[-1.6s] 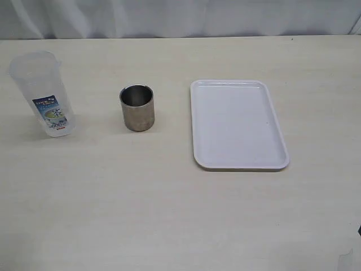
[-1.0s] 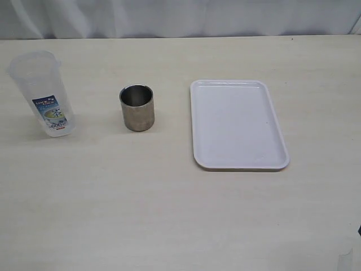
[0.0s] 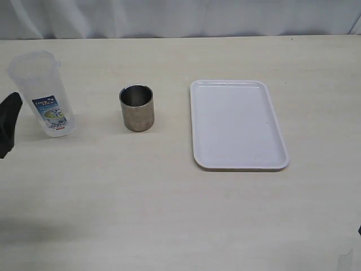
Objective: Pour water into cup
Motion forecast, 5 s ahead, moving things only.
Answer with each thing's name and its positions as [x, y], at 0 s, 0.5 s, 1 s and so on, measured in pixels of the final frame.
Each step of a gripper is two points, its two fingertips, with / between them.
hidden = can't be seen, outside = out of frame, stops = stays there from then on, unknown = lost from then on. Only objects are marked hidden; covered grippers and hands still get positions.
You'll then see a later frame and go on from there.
robot's left gripper: outside/[15, 95] outside/[52, 113] [16, 92]/[66, 103] [20, 79]/[69, 90] [26, 81]/[74, 92] [27, 83]/[73, 91] [27, 83]/[73, 91] [27, 83]/[73, 91] [33, 84]/[67, 89] stops
robot's right gripper: outside outside outside outside outside outside outside outside outside outside [246, 39]/[297, 11]

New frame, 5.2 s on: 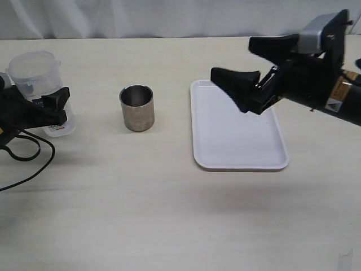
clear plastic pitcher with blue label: [45, 95] [45, 95] [45, 95] [45, 95] [45, 95] [45, 95] [45, 95] [45, 95] [45, 95] [55, 87] [69, 74]
stainless steel cup: [137, 108] [137, 107] [137, 107] [137, 106] [137, 106] [139, 103] [140, 101] [139, 100] stops
robot's left gripper: [33, 84]/[67, 89] [33, 84]/[67, 89] [33, 84]/[67, 89] [33, 84]/[67, 89] [33, 84]/[67, 89] [33, 84]/[67, 89] [33, 84]/[67, 89] [33, 84]/[67, 89] [33, 84]/[67, 89] [36, 84]/[70, 91] [59, 50]/[90, 66]
robot's right gripper: [211, 72]/[247, 45] [169, 101]/[187, 74] [137, 117]/[151, 83] [127, 114]/[147, 85] [121, 119]/[141, 88] [126, 111]/[141, 90] [122, 111]/[147, 87] [111, 102]/[139, 78] [113, 109]/[140, 83] [118, 105]/[136, 86] [118, 105]/[136, 86]

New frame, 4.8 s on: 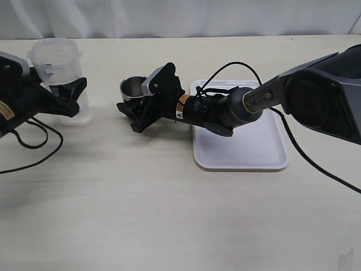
clear plastic pitcher with blue label: [63, 82] [77, 63] [92, 44] [102, 43] [106, 50] [107, 49] [108, 50] [108, 50] [109, 48] [109, 45] [108, 43]
robot's left gripper: [53, 66]/[85, 79] [67, 27]/[97, 47] [93, 17]/[120, 43] [102, 39]/[124, 66] [105, 33]/[122, 67] [106, 28]/[121, 63] [106, 21]/[119, 57] [110, 24]/[119, 59] [115, 26]/[118, 61] [115, 23]/[117, 57] [112, 20]/[115, 55]

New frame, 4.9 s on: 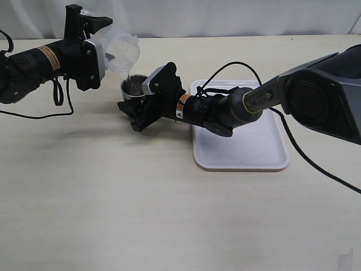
clear plastic pitcher with blue label: [108, 43] [109, 41] [111, 39] [113, 38] [114, 37] [117, 39] [120, 40] [117, 36] [111, 28] [105, 19] [66, 25]
robot's left gripper: [112, 20]/[115, 55] [112, 20]/[115, 55] [115, 16]/[117, 50] [118, 15]/[116, 48] [120, 16]/[115, 47] [125, 16]/[119, 46] [129, 17]/[122, 47] [128, 16]/[123, 47] [126, 15]/[131, 51] outside/[131, 34] [45, 9]/[79, 17]

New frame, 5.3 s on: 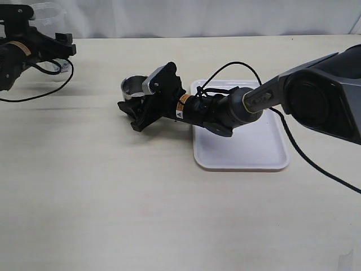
robot's left gripper: [42, 32]/[73, 36] [45, 30]/[76, 34] [38, 34]/[80, 42] [24, 32]/[70, 41] outside/[22, 12] outside outside outside outside outside outside

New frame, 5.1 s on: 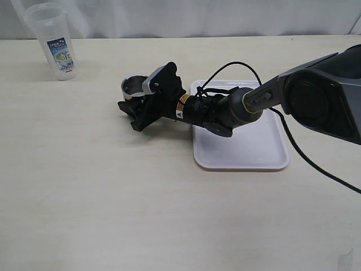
stainless steel cup: [137, 98] [137, 98] [137, 98] [137, 98] [137, 98] [137, 98] [137, 97] [138, 97] [160, 95] [189, 92] [217, 90]
robot's right gripper: [119, 103]/[138, 85] [119, 103]/[138, 85] [119, 103]/[138, 85] [119, 103]/[138, 85] [119, 103]/[138, 85] [119, 103]/[138, 85] [119, 103]/[138, 85] [119, 103]/[138, 85] [121, 74]/[143, 56] [191, 74]/[214, 60] [204, 89]/[225, 74]

